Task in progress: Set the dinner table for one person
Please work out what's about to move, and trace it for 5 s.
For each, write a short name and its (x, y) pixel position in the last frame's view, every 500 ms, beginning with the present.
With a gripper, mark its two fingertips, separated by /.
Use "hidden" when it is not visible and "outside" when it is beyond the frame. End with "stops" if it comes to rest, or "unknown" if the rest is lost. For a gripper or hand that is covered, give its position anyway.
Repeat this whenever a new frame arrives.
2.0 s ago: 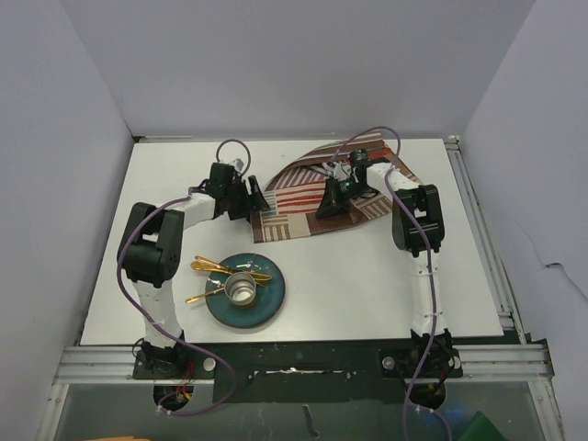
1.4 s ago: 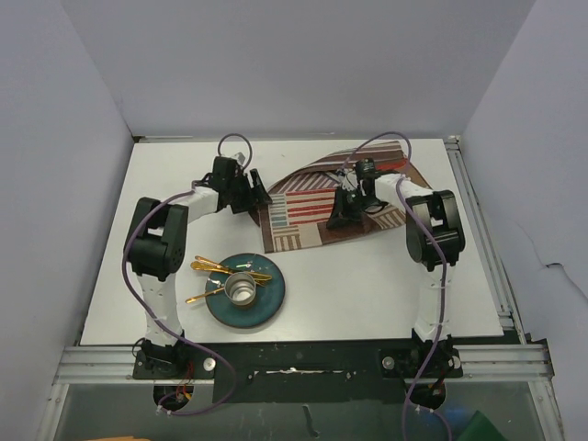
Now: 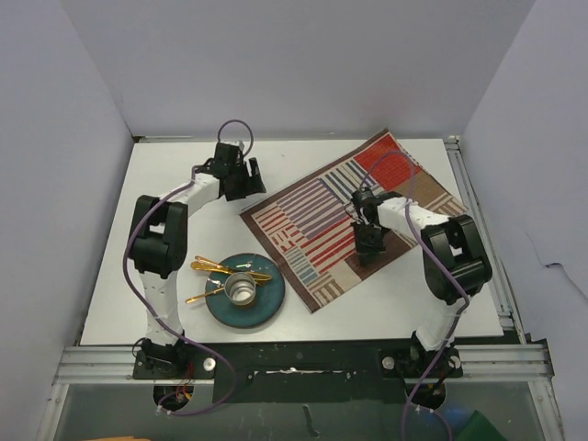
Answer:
striped patchwork placemat: (349, 220) (347, 221) (346, 212) (343, 207) (336, 201) (334, 199) (334, 199) (334, 199) (326, 196) (317, 193) (317, 193)
robot's left gripper: (245, 196)/(265, 190) (253, 193)/(274, 189) (258, 221)/(279, 218) (263, 220)/(284, 217) (250, 196)/(270, 191) (230, 179)/(250, 174) (244, 196)/(266, 193) (250, 206)/(271, 203) (252, 210)/(274, 207) (252, 209)/(273, 206) (246, 216)/(268, 214)
robot's right gripper: (361, 267)/(363, 267) (347, 267)/(349, 266) (315, 226)/(317, 226) (316, 208)/(317, 208) (351, 231)/(354, 230) (359, 256)/(362, 255) (357, 242)/(360, 241) (356, 232)/(358, 231) (334, 228)/(336, 228) (331, 228)/(334, 228) (328, 223)/(330, 222)

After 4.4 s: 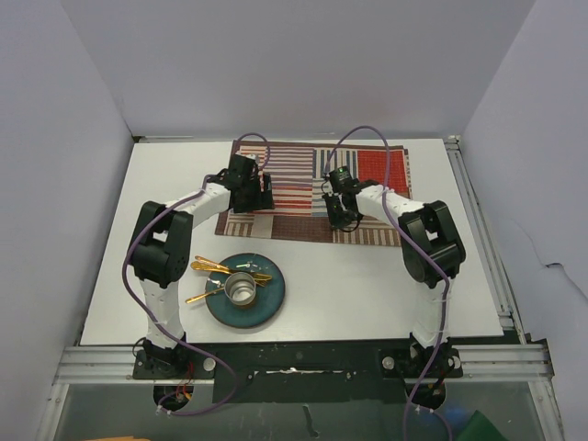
metal cup: (240, 289) (240, 289) (240, 289) (240, 289) (240, 289) (240, 289) (239, 290) (238, 291) (240, 293) (249, 287) (302, 248)
robot's left gripper: (252, 209)/(273, 206) (247, 216)/(269, 214) (246, 210)/(270, 210) (229, 230)/(254, 230) (214, 230)/(241, 228) (214, 237)/(240, 236) (192, 240)/(218, 236) (175, 246)/(201, 241) stops
robot's right gripper: (331, 228)/(333, 228) (330, 227)/(332, 226) (307, 250)/(314, 247) (290, 272)/(297, 267) (283, 277)/(290, 271) (283, 279)/(290, 273) (261, 274)/(269, 266) (252, 279)/(259, 271) (248, 291)/(254, 284) (250, 282)/(253, 279) (313, 250)/(317, 248)

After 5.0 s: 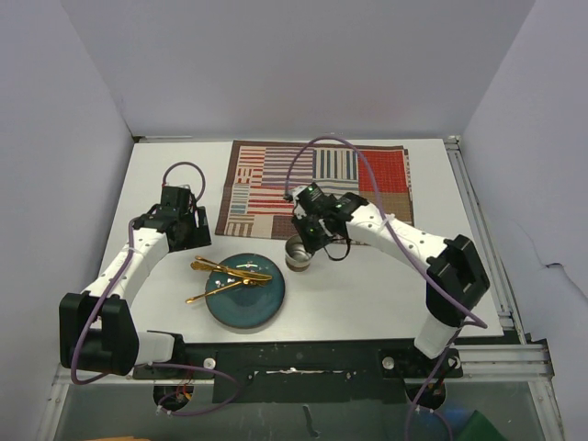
metal cup: (298, 254) (338, 200) (360, 183) (361, 193) (349, 223) (340, 264) (338, 282) stops
robot's left gripper: (179, 248)/(205, 243) (180, 248)/(206, 243) (183, 250)/(208, 245) (183, 249)/(209, 244) (184, 248)/(209, 244) (184, 248)/(209, 243) (185, 248)/(210, 243) (184, 248)/(209, 243) (191, 248)/(216, 244) (221, 253)/(245, 252) (221, 272)/(247, 274)
robot's right gripper: (306, 250)/(310, 248) (348, 204)/(352, 203) (376, 176)/(380, 175) (374, 187)/(378, 186) (350, 218)/(354, 217) (347, 268)/(351, 267) (348, 281)/(352, 280) (334, 284)/(351, 278) (321, 250)/(340, 243) (309, 249)/(327, 240) (299, 256)/(313, 245)

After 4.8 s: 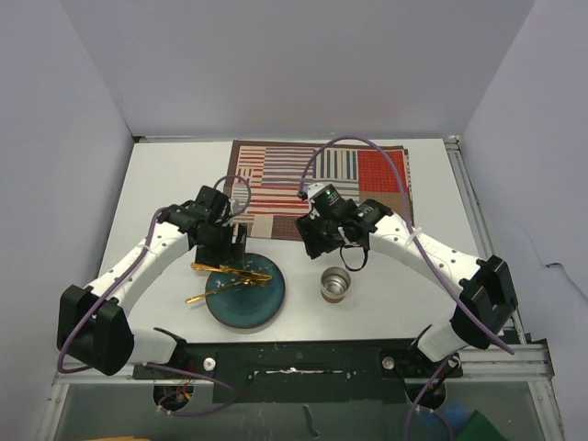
gold knife: (231, 272) (231, 272) (231, 272) (231, 272) (231, 273) (228, 277) (216, 289) (214, 294) (221, 275) (247, 258) (273, 254)
gold fork: (232, 272) (232, 272) (232, 272) (232, 272) (232, 273) (231, 277) (225, 287) (221, 291) (228, 273) (252, 256) (278, 253)
gold spoon: (225, 289) (225, 289) (225, 289) (225, 289) (225, 289) (225, 291) (225, 299) (225, 302) (230, 283) (254, 266) (279, 262)
robot's left gripper: (219, 266)/(244, 267) (202, 241)/(230, 239) (163, 217)/(190, 209) (152, 231)/(176, 219) (154, 229)/(178, 218) stops
robot's right gripper: (308, 252)/(326, 243) (281, 275)/(290, 260) (251, 276)/(257, 255) (241, 286)/(245, 267) (235, 290)/(238, 272) (240, 304)/(242, 286) (238, 303)/(238, 301) (239, 303)/(239, 300) (241, 283)/(242, 280) (263, 270)/(264, 267) (296, 269)/(298, 266)

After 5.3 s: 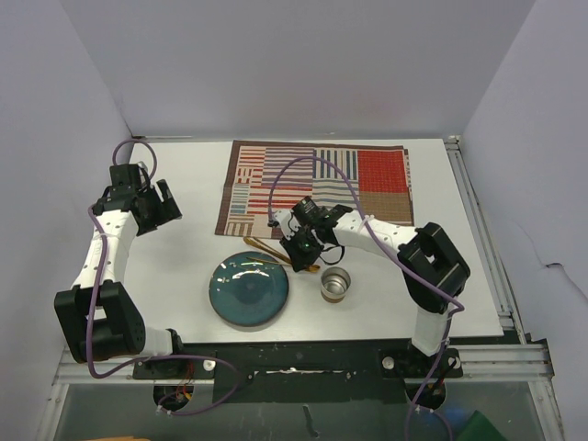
gold knife: (279, 256) (285, 252) (297, 239) (293, 249) (290, 253) stops
gold fork: (283, 255) (288, 251) (302, 239) (298, 250) stops
gold spoon: (285, 264) (288, 260) (302, 247) (300, 260) stops
robot's left gripper: (155, 227)/(179, 216) (156, 226)/(180, 215) (157, 227)/(180, 216) (157, 227)/(180, 216) (170, 237)/(193, 227) (209, 246)/(232, 241) (203, 267)/(228, 262) (198, 281)/(224, 279) (207, 286)/(222, 285) (214, 286)/(217, 285) (217, 288)/(220, 288)
robot's right gripper: (296, 269)/(298, 266) (300, 265)/(302, 262) (309, 254)/(311, 252) (307, 265)/(309, 263) (297, 255)/(304, 249) (290, 251)/(295, 244) (292, 274)/(297, 268) (289, 276)/(294, 270) (286, 280)/(291, 273) (283, 281)/(288, 274) (285, 286)/(290, 280)

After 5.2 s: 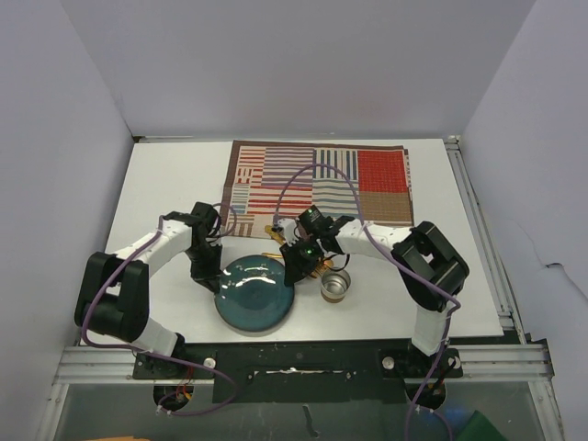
teal plate: (254, 293) (256, 288) (266, 270) (270, 251) (272, 232) (273, 222) stops
gold knife: (290, 253) (290, 253) (291, 252) (294, 248) (295, 239) stops
gold fork: (298, 253) (298, 253) (298, 252) (301, 247) (304, 240) stops
gold spoon: (301, 260) (301, 260) (302, 259) (305, 248) (305, 242) stops
robot's left gripper: (217, 290)/(220, 290) (218, 288)/(221, 287) (230, 269)/(232, 269) (235, 243)/(237, 242) (241, 212)/(243, 211) (258, 184)/(259, 183) (270, 169)/(271, 167) (250, 190)/(259, 182) (229, 202)/(244, 193) (224, 208)/(240, 199) (222, 206)/(238, 197)
robot's right gripper: (287, 283)/(289, 281) (287, 276)/(289, 274) (295, 257)/(298, 255) (300, 244)/(303, 242) (304, 236)/(307, 235) (305, 231)/(308, 230) (319, 187)/(320, 186) (318, 214)/(322, 213) (310, 212)/(314, 211) (304, 214)/(307, 214) (297, 220)/(300, 219)

